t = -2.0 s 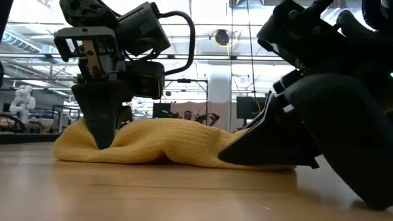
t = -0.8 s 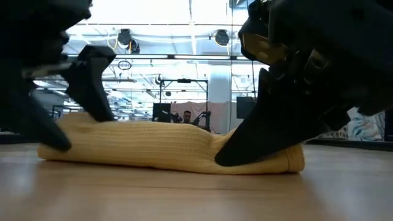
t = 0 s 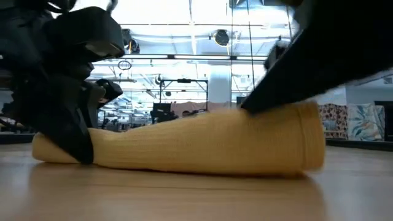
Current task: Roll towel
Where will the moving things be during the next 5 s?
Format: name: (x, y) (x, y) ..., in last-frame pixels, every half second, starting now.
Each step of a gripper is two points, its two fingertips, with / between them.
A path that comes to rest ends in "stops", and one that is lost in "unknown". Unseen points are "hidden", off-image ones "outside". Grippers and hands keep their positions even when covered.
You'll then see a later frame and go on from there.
yellow waffle towel: (187, 145) (178, 130) (161, 139) (155, 142) (149, 141) (151, 144) (155, 147) (161, 147) (171, 142) (177, 139) (165, 141)
robot's left gripper: (88, 163)/(84, 164) (76, 112)/(74, 110) (70, 126)/(68, 123) (79, 139)/(73, 130) (95, 101)/(77, 84) (79, 69)/(46, 61) (88, 116)/(38, 136) (85, 152)/(65, 159) (59, 133)/(56, 132) (72, 128)/(71, 127) (65, 142)/(64, 140)
robot's right gripper: (243, 115)/(238, 119) (355, 65)/(281, 56) (231, 156)/(226, 129) (225, 171)/(227, 164) (224, 173)/(225, 171) (213, 169)/(214, 170) (225, 161)/(225, 162) (229, 163)/(228, 164) (273, 135)/(250, 140) (354, 73)/(299, 65) (248, 170)/(223, 120)

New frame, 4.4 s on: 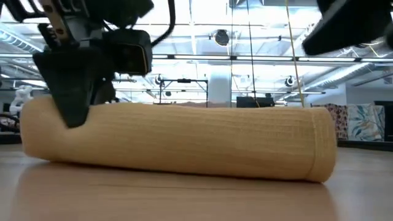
yellow waffle towel: (179, 139) (167, 141) (155, 143) (141, 143) (131, 142) (128, 144) (134, 148) (135, 144) (129, 131) (120, 138) (115, 139)
robot's left gripper: (74, 127)/(73, 125) (68, 145)/(68, 144) (64, 132)/(63, 130) (73, 145)/(67, 133) (105, 84)/(91, 69) (68, 95)/(15, 96) (83, 145)/(27, 172) (83, 162)/(79, 164) (57, 118)/(51, 114) (48, 131)/(44, 127) (45, 135)/(41, 132)
robot's right gripper: (373, 44)/(302, 52) (259, 167)/(230, 116) (214, 153)/(215, 127) (205, 181)/(208, 167) (197, 190)/(199, 184) (194, 168)/(195, 167) (191, 167)/(192, 167) (214, 112)/(210, 115) (287, 54)/(236, 57) (213, 141)/(211, 117) (197, 160)/(197, 158)

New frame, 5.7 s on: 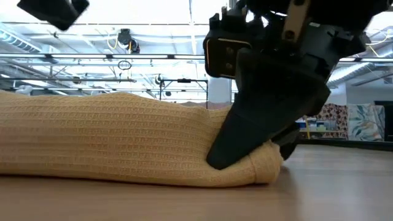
yellow waffle towel: (123, 139) (120, 138) (118, 139) (119, 139) (119, 139) (119, 138) (119, 137) (120, 135) (107, 146) (111, 142) (112, 143)
robot's left gripper: (71, 18)/outside (43, 80)/outside (14, 117)/outside (31, 111)/outside (22, 148)/outside outside outside outside outside outside (47, 73)/outside
robot's right gripper: (219, 176)/(220, 178) (213, 173)/(214, 176) (210, 173)/(211, 176) (212, 174)/(214, 177) (213, 175)/(215, 178) (213, 143)/(214, 157) (268, 67)/(233, 77) (249, 123)/(219, 92) (218, 186)/(199, 152) (232, 205)/(226, 194) (234, 197)/(234, 196)

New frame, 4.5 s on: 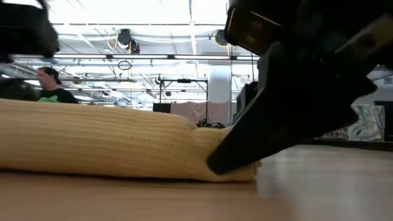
yellow waffle towel: (111, 142) (112, 143) (114, 144) (119, 143) (119, 143) (119, 142) (118, 142) (125, 142) (126, 141) (122, 140) (120, 140)
robot's left gripper: outside (47, 73)/outside (30, 120)/outside (21, 152)/outside outside outside outside outside outside outside (45, 135)/outside
robot's right gripper: (232, 205)/(226, 194) (234, 197)/(234, 196) (228, 188)/(228, 189) (228, 159)/(227, 163) (299, 86)/(264, 95) (254, 150)/(228, 113) (222, 172)/(215, 160) (227, 177)/(225, 176) (230, 183)/(229, 185) (206, 170)/(208, 174) (206, 170)/(207, 174)

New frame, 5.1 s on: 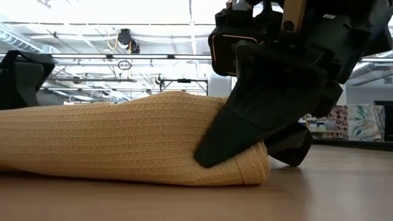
yellow waffle towel: (120, 140) (127, 138) (135, 136) (141, 134) (139, 136) (128, 144) (119, 145) (114, 144) (110, 143) (105, 141) (98, 137)
robot's left gripper: (45, 144)/outside (22, 146)/(6, 148) outside (24, 144)/(20, 142) (23, 145)/(21, 142) (20, 147)/(7, 138) outside outside (29, 127)/outside (13, 145)/outside outside
robot's right gripper: (205, 170)/(207, 174) (225, 150)/(225, 161) outside/(272, 8) (271, 74)/(244, 74) (258, 106)/(222, 88) (222, 182)/(214, 152) (212, 179)/(212, 170) (206, 166)/(207, 165) (192, 170)/(193, 173) (189, 170)/(191, 173) (228, 95)/(208, 97)

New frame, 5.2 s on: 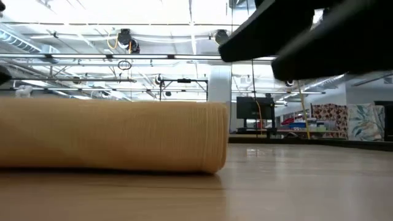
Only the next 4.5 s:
yellow waffle towel: (95, 135) (93, 131) (86, 135) (92, 135) (112, 136) (112, 136) (106, 138) (107, 141) (98, 135) (89, 129)
robot's left gripper: outside outside outside outside (48, 87)/(15, 80) (7, 44)/outside (24, 118)/outside (26, 156)/outside outside outside
robot's right gripper: (256, 70)/(217, 58) (187, 130)/(171, 103) (168, 156)/(161, 129) (174, 168)/(174, 162) (212, 173)/(212, 174) (195, 161)/(197, 166) (189, 158)/(191, 163) (185, 147)/(187, 154) (179, 52)/(167, 85) (186, 54)/(163, 45)

